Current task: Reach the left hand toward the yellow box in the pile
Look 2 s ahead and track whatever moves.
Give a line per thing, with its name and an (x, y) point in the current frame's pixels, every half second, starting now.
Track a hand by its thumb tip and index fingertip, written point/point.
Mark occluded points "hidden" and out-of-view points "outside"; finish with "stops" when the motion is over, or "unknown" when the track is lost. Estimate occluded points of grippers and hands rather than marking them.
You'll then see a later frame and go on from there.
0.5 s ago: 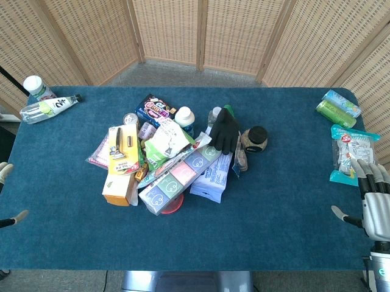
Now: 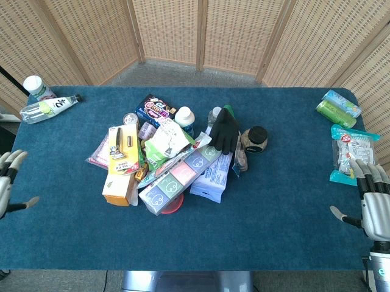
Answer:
pink packet: (105, 152) (105, 152) (105, 152) (103, 151) (92, 155)
left robot hand: (39, 198)/(27, 152) (85, 175)/(88, 134) (108, 165)/(112, 125) (109, 158)/(114, 127) (99, 159)/(105, 134)
right robot hand: (330, 207)/(350, 159) (333, 206)/(353, 159) (336, 204)/(361, 158) (340, 203)/(366, 156) (339, 204)/(365, 156)

